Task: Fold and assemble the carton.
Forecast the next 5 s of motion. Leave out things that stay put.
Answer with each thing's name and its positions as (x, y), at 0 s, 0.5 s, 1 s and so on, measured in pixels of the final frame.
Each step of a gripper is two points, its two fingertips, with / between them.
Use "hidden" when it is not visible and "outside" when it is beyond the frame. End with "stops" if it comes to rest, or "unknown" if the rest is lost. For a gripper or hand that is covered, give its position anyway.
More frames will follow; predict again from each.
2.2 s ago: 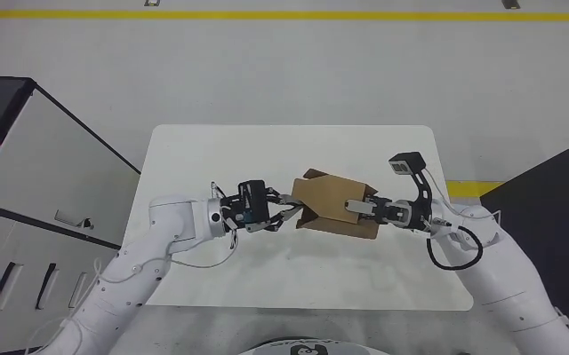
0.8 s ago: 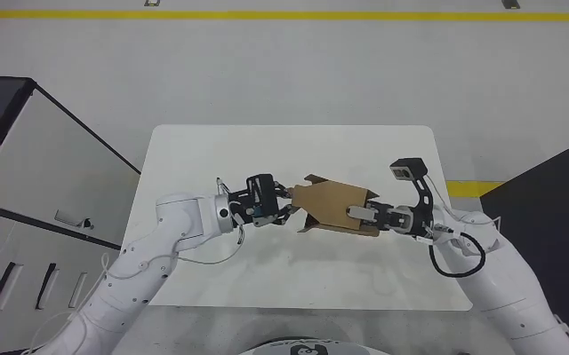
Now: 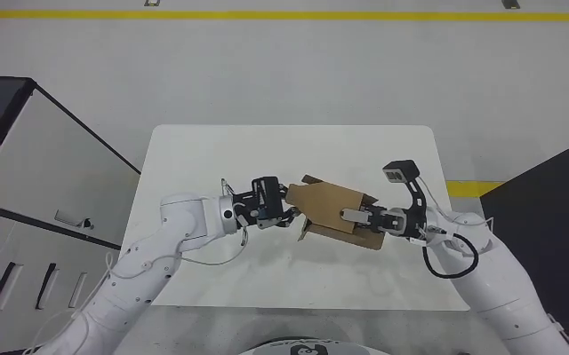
brown cardboard carton: (337, 211) (340, 204) (341, 202) (341, 202) (340, 204) (339, 206) (339, 207) (338, 208) (338, 209) (341, 208) (346, 203)
left gripper: (314, 201)/(314, 203) (307, 193)/(307, 195) (302, 191)/(302, 193) (309, 202)/(309, 205) (313, 205)/(313, 207) (313, 206)/(313, 210) (314, 208)/(314, 212) (314, 210)/(314, 214) (315, 213)/(315, 217) (312, 211)/(312, 215) (304, 205)/(304, 207)
right gripper: (341, 214)/(343, 218) (351, 207)/(353, 211) (353, 204)/(355, 209) (351, 203)/(353, 207) (350, 205)/(352, 209) (349, 205)/(351, 209) (348, 204)/(350, 209) (344, 205)/(345, 210) (340, 206)/(342, 211) (347, 205)/(349, 209) (360, 200)/(361, 204)

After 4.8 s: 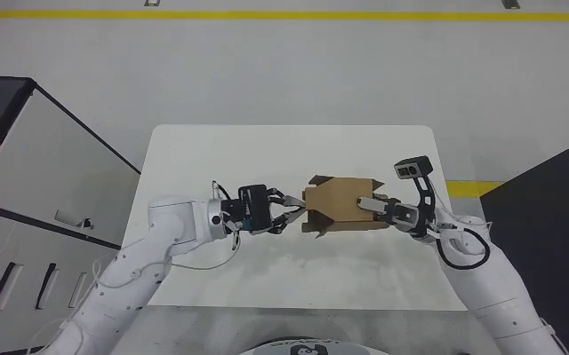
brown cardboard carton: (344, 205) (348, 200) (351, 196) (351, 193) (350, 190) (349, 193) (348, 196) (345, 201) (340, 202) (336, 206) (334, 208)
left gripper: (308, 205)/(308, 208) (297, 205)/(297, 207) (294, 206)/(294, 207) (302, 213)/(302, 214) (314, 224)/(314, 226) (320, 222)/(320, 224) (320, 220)/(320, 222) (321, 221)/(321, 224) (322, 225)/(322, 226) (323, 226)/(323, 229) (323, 229)/(323, 231)
right gripper: (357, 202)/(359, 207) (363, 195)/(364, 200) (367, 189)/(368, 193) (366, 185)/(367, 190) (363, 183)/(364, 188) (363, 186)/(364, 191) (362, 192)/(363, 196) (360, 200)/(361, 204) (354, 199)/(355, 203) (350, 201)/(351, 206) (349, 203)/(350, 207)

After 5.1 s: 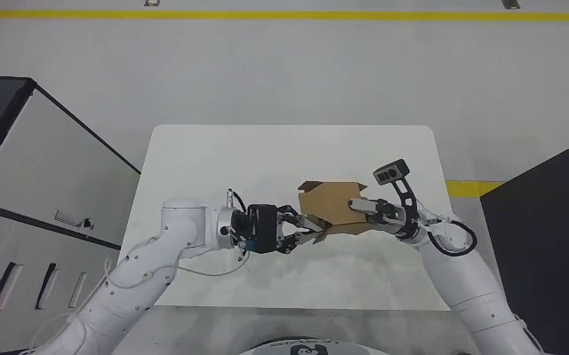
brown cardboard carton: (333, 209) (332, 209) (334, 209) (331, 207) (329, 208) (335, 200) (338, 190) (340, 190) (336, 199) (333, 201) (339, 197)
left gripper: (324, 230)/(324, 232) (324, 228)/(324, 231) (320, 216)/(322, 241) (322, 225)/(322, 227) (324, 224)/(324, 226) (322, 217)/(322, 219) (323, 217)/(323, 219) (321, 214)/(321, 215) stops
right gripper: (349, 203)/(349, 208) (347, 202)/(348, 207) (348, 201)/(349, 206) (346, 201)/(347, 206) (344, 202)/(344, 206) (349, 195)/(350, 200) (351, 186)/(352, 190) (354, 188)/(355, 193) (350, 196)/(351, 201) (349, 198)/(349, 202) (354, 194)/(355, 199)

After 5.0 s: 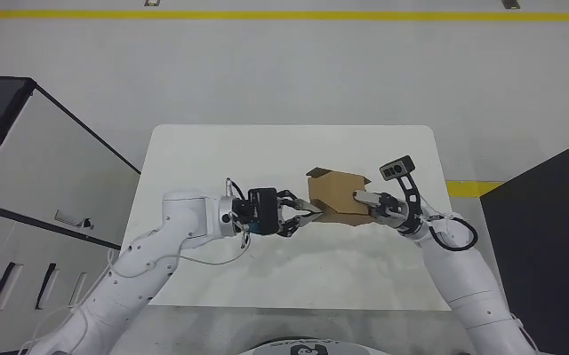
left gripper: (324, 211)/(324, 213) (325, 215)/(325, 217) (327, 218)/(327, 220) (323, 214)/(323, 216) (324, 218)/(324, 220) (315, 204)/(315, 206) (306, 188)/(306, 190) (310, 190)/(310, 192) (313, 191)/(313, 194) (317, 194)/(317, 197) (320, 203)/(320, 207)

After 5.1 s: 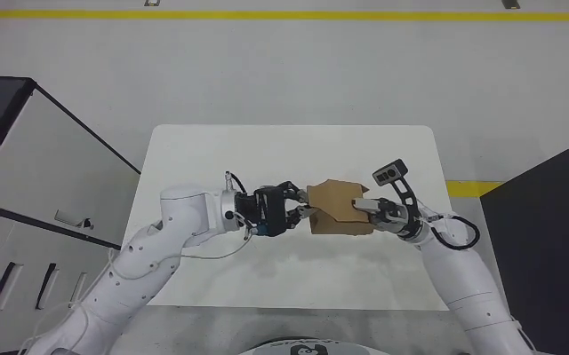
left gripper: (320, 205)/(320, 209) (321, 198)/(321, 201) (313, 187)/(312, 189) (316, 189)/(315, 192) (320, 193)/(319, 196) (324, 196)/(322, 199) (327, 199)/(326, 202) (331, 201)/(330, 205) (335, 203)/(333, 206) stops
right gripper: (352, 202)/(353, 207) (354, 201)/(355, 205) (364, 196)/(365, 200) (359, 193)/(360, 198) (353, 193)/(354, 197) stops

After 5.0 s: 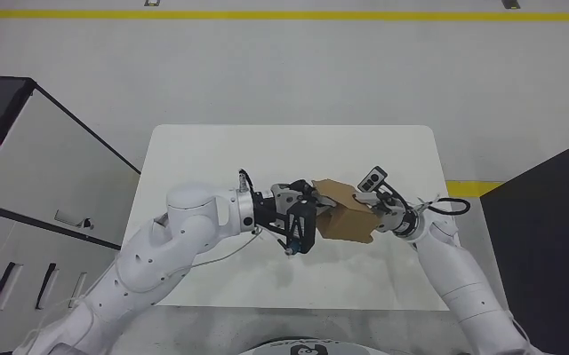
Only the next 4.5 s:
brown cardboard carton: (346, 211) (347, 211) (345, 210) (347, 210) (354, 210) (361, 208) (359, 205) (353, 208) (352, 210) (357, 209)
left gripper: (337, 203)/(335, 206) (334, 200)/(333, 202) (327, 188)/(325, 191) (325, 183)/(323, 188) (332, 190)/(329, 194) (333, 198)/(330, 202) (331, 199)/(328, 203) (331, 193)/(328, 197) (332, 194)/(330, 199) (333, 197)/(331, 201)
right gripper: (353, 195)/(354, 200) (356, 195)/(357, 200) (358, 195)/(359, 199) (359, 196)/(360, 201) (366, 196)/(367, 200) (372, 192)/(373, 197) (373, 192)/(374, 197) (366, 196)/(367, 200) stops

